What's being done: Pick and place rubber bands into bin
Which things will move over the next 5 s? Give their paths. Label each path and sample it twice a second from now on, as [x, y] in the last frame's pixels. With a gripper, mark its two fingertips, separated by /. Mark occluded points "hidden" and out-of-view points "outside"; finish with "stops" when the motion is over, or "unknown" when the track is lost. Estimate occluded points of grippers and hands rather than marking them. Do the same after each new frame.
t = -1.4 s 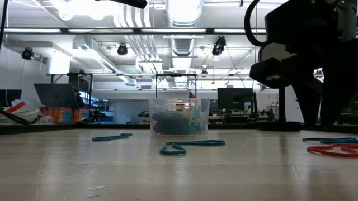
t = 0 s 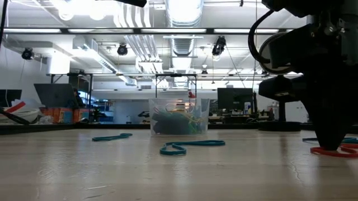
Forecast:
red rubber band: [338, 150] [314, 135] [291, 121] [266, 104] [232, 77] [208, 77] [189, 81] [185, 87] [189, 99] [185, 110] [183, 114]
robot's left gripper: [145, 2]/outside [144, 1]/outside [144, 1]/outside outside outside outside outside stops
robot's right gripper: [334, 160]/[334, 160] [304, 123]/[304, 123] [266, 101]/[266, 101] [238, 66]/[238, 66] [217, 45]/[217, 45] [195, 47]/[195, 47] [181, 55]/[181, 55] [180, 64]/[180, 64] [187, 81]/[187, 81] [185, 82]/[184, 80] [186, 81]/[185, 78]

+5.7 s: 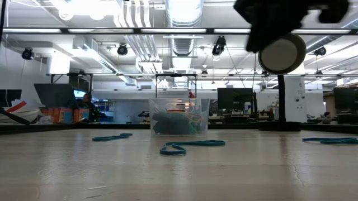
teal rubber band: [332, 141] [332, 141] [332, 141] [332, 141] [331, 139] [331, 137] [316, 128] [275, 96] [232, 58] [210, 51] [194, 69]
robot's right gripper: [250, 53]/[245, 52] [310, 94]/[303, 93] [334, 119]/[327, 118] [331, 133]/[324, 131] [333, 140]/[327, 138] [331, 139]/[331, 139] [313, 116]/[313, 116] [274, 68]/[274, 68] [235, 25]/[235, 25] [204, 28]/[204, 28] [190, 44]/[190, 44]

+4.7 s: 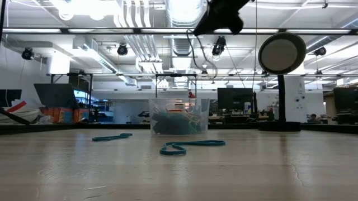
teal rubber band: [201, 54] [190, 79] [183, 97] [182, 106] [180, 112] [180, 116] stops
robot's left gripper: outside outside outside outside outside [155, 51]/[158, 48] [132, 76]/[137, 75] [130, 108]/[136, 110] [122, 125]/[129, 128] [118, 130]/[128, 133] [117, 139]/[126, 141]
robot's right gripper: [196, 34]/[196, 34] [189, 51]/[189, 51] [180, 82]/[180, 82] [187, 94]/[187, 93] [195, 79]/[194, 77] [250, 19]/[243, 21] [352, 14]/[335, 19] outside outside outside outside

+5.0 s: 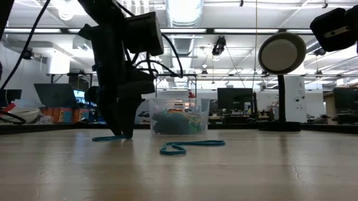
teal rubber band: [112, 137] [112, 137] [112, 137] [109, 128] [119, 104] [134, 90] [150, 94] [166, 99] [173, 104] [173, 109] [174, 113]
robot's left gripper: [117, 139]/[126, 141] [117, 145]/[121, 146] [116, 146]/[116, 146] [110, 126]/[110, 126] [123, 98]/[123, 98] [146, 74]/[146, 74] [171, 74]/[171, 74] [176, 91]/[176, 91] [175, 91]/[178, 92] [180, 65]/[185, 65] [172, 36]/[176, 35]
robot's right gripper: outside outside outside outside outside outside outside/[357, 52] outside/[354, 51] outside/[354, 52] outside outside

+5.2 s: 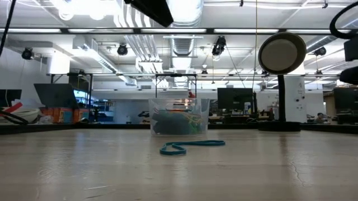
teal rubber band: hidden hidden hidden hidden [336, 90] [290, 39] [247, 57] [205, 74] [180, 89] [181, 103] [180, 113]
robot's left gripper: [169, 27]/[172, 24] [160, 2]/outside outside outside [139, 31]/[138, 29] [141, 42]/[141, 40] [142, 41]/[142, 39] [142, 40]/[142, 38] [137, 36]/[136, 33] stops
robot's right gripper: outside outside outside outside [334, 79]/[334, 79] [288, 28]/[288, 28] [244, 24]/[244, 24] [192, 51]/[192, 51] [179, 81]/[179, 81] [182, 88]/[182, 88] [181, 83]/[181, 81]

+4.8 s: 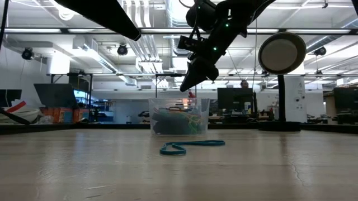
teal rubber band: [190, 147] [190, 147] [190, 147] [190, 147] [190, 147] [190, 147] [187, 143] [180, 141] [183, 129] [191, 111] [188, 84]
robot's left gripper: [137, 36]/[136, 33] [139, 35]/[138, 33] [166, 42]/[168, 38] [177, 65]/[181, 59] [183, 95]/[185, 91] [179, 128]/[181, 128] [172, 144]/[174, 146] [165, 146]/[165, 147] [171, 141]/[171, 141] [197, 99]/[197, 99] [188, 71]/[188, 71]
robot's right gripper: [182, 90]/[182, 89] [196, 51]/[194, 51] [264, 1]/[256, 5] [322, 24]/[309, 29] outside/[344, 44] outside/[351, 48] outside/[352, 47] outside/[353, 47] outside/[353, 47] outside/[354, 47] outside/[355, 52]

